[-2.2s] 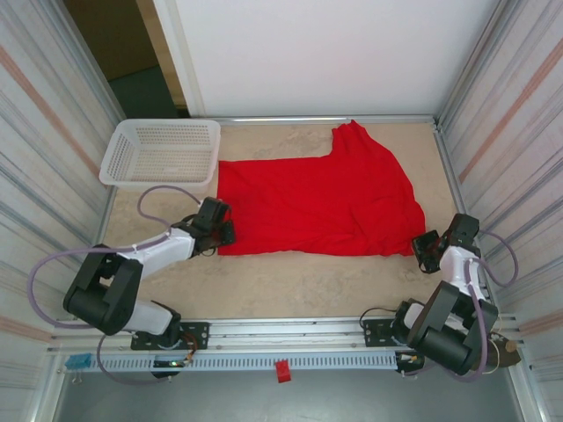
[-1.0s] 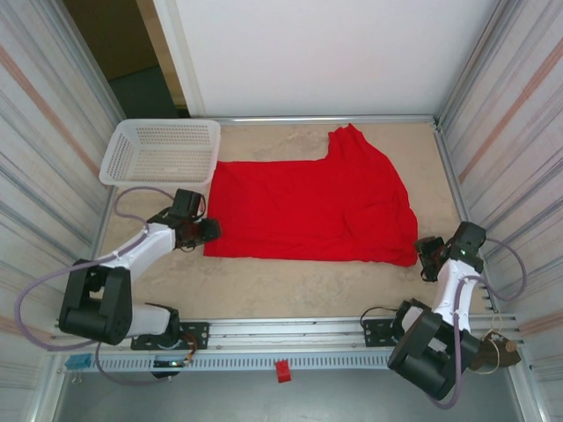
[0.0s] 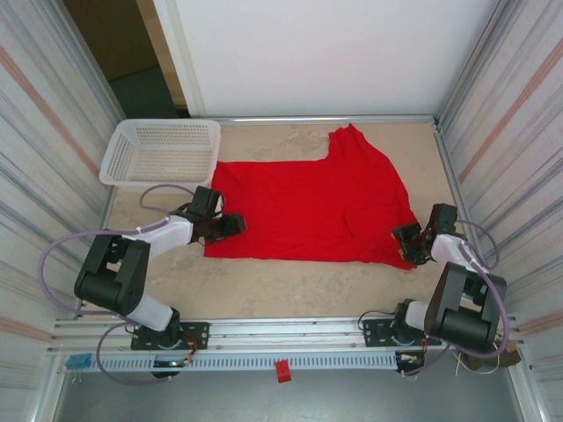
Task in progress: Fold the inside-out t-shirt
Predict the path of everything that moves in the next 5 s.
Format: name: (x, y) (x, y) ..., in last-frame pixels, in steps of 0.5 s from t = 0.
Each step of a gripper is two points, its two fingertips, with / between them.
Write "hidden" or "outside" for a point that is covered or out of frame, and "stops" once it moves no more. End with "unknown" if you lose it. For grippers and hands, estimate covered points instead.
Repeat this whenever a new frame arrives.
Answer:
red t-shirt: (318, 205) (316, 211) (314, 216) (319, 219) (337, 230) (337, 232) (337, 232) (337, 232) (337, 232) (336, 227) (331, 203)
robot's left gripper: (226, 233)/(243, 228) (219, 254)/(237, 248) (225, 202)/(246, 197) (236, 221)/(257, 218) (244, 236)/(264, 233) (233, 176)/(254, 171) (236, 178)/(257, 177) (237, 180)/(257, 178) (238, 179)/(257, 178) (249, 171)/(249, 171) (233, 164)/(233, 164)
robot's right gripper: (394, 235)/(399, 249) (409, 250)/(413, 265) (378, 170)/(387, 182) (384, 206)/(391, 219) (409, 235)/(414, 250) (400, 146)/(411, 161) (382, 130)/(398, 141) (381, 146)/(397, 155) (381, 153)/(388, 157) (383, 147)/(383, 147) (397, 106)/(397, 106)

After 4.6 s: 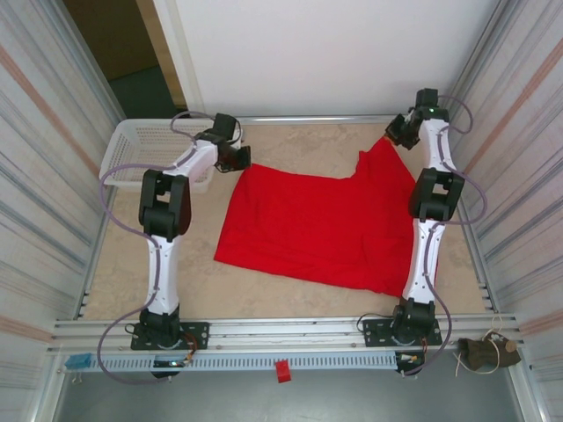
red t-shirt: (335, 223) (330, 198) (331, 207) (327, 219) stops
robot's left gripper: (247, 165)/(247, 165) (232, 166)/(232, 166) (232, 168)/(233, 168) (231, 186)/(231, 186) (230, 191)/(230, 191) (222, 207)/(233, 201) (225, 180)/(238, 174) (225, 198)/(239, 193) (234, 198)/(234, 198) (234, 185)/(234, 185) (232, 185)/(239, 182)
robot's right gripper: (386, 138)/(386, 138) (395, 105)/(395, 105) (395, 132)/(395, 132) (402, 170)/(402, 170) (403, 204)/(403, 204) (402, 220)/(411, 231) (386, 207)/(397, 218) (368, 208)/(381, 216) (374, 206)/(374, 206) (350, 228)/(360, 233) (387, 222)/(400, 233)

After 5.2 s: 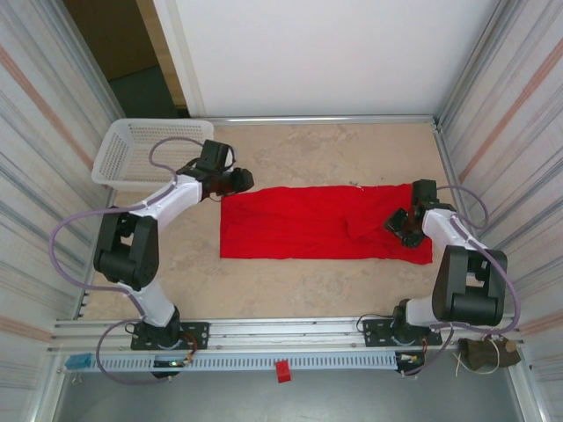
robot's right gripper: (388, 228)/(400, 238) (396, 236)/(396, 236) (390, 236)/(401, 245) (375, 222)/(387, 231) (378, 227)/(378, 227) (372, 230)/(372, 230) (366, 247)/(377, 255) (380, 227)/(394, 238) (389, 248)/(389, 248) (388, 234)/(402, 246) (380, 231)/(390, 237)

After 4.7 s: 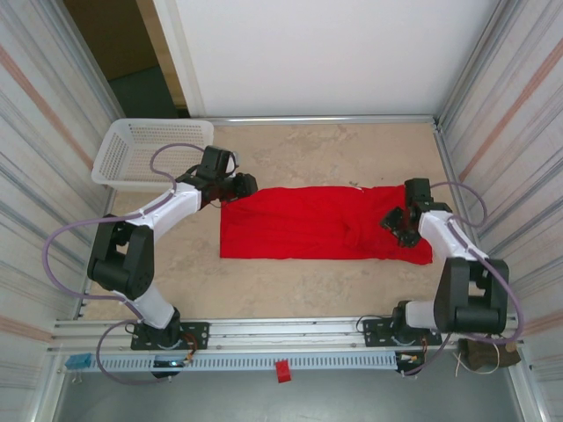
robot's left gripper: (247, 190)/(256, 188) (248, 190)/(256, 188) (248, 191)/(256, 188) (240, 193)/(249, 189) (220, 197)/(230, 193) (223, 201)/(233, 197) (224, 204)/(234, 200) (228, 202)/(232, 200) (225, 186)/(225, 186) (223, 198)/(223, 198) (232, 205)/(232, 205)
robot's right gripper: (386, 226)/(400, 237) (387, 236)/(387, 236) (392, 244)/(392, 244) (382, 238)/(393, 246) (340, 213)/(353, 218) (329, 222)/(342, 226) (324, 233)/(337, 237) stops

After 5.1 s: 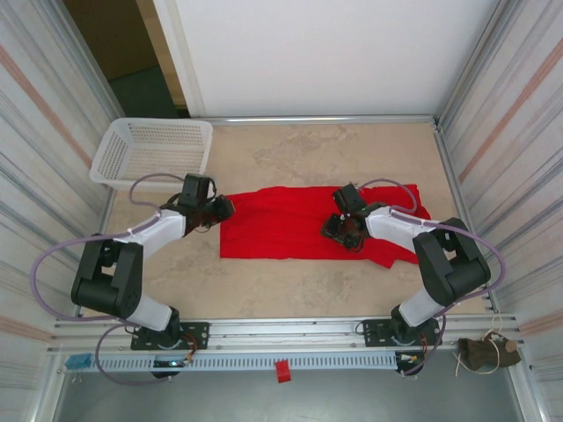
red t-shirt: (327, 223) (327, 223) (327, 223) (326, 223) (323, 221) (320, 219) (318, 218) (316, 217) (324, 216) (334, 215) (348, 215)
robot's left gripper: (228, 211)/(231, 209) (230, 183)/(238, 180) (248, 192)/(255, 190) (250, 221)/(257, 218) (235, 196)/(241, 194) (306, 187)/(313, 186) (341, 223)/(348, 222) (342, 224)/(348, 223) (340, 224)/(346, 222) (270, 187)/(278, 185) (279, 220)/(286, 220)
robot's right gripper: (326, 234)/(337, 239) (349, 209)/(360, 217) (384, 210)/(393, 220) (390, 219)/(399, 230) (404, 219)/(414, 234) (413, 208)/(427, 228) (399, 207)/(413, 225) (383, 206)/(395, 219) (394, 214)/(394, 215) (414, 203)/(414, 203) (424, 186)/(424, 186)

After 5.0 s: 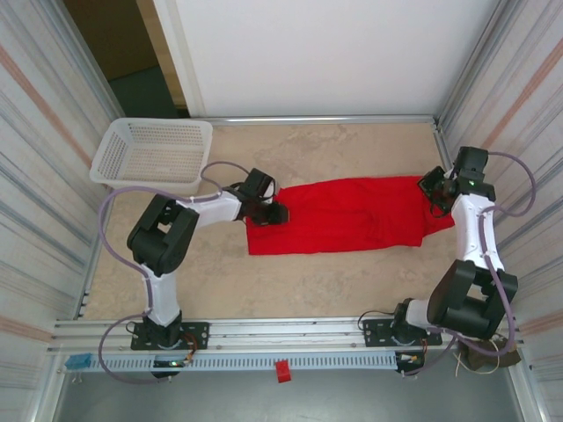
red t-shirt: (348, 215) (333, 218) (307, 222) (285, 225) (276, 225) (270, 224) (269, 224) (269, 224) (269, 223) (288, 221) (306, 221)
robot's left gripper: (278, 220)/(286, 219) (256, 190)/(265, 188) (238, 182)/(247, 178) (230, 178)/(238, 173) (235, 209)/(243, 204) (238, 211)/(245, 206) (236, 210)/(243, 205) (222, 160)/(231, 155) (248, 229)/(258, 225) (253, 227)/(263, 222) (283, 175)/(293, 173)
robot's right gripper: (424, 186)/(424, 187) (385, 184)/(385, 184) (329, 182)/(329, 182) (284, 193)/(284, 193) (276, 194)/(276, 194) (249, 194)/(249, 194) (225, 190)/(249, 195) (313, 167)/(334, 177) (301, 192)/(318, 199) (325, 207)/(326, 207) (337, 248)/(348, 256)

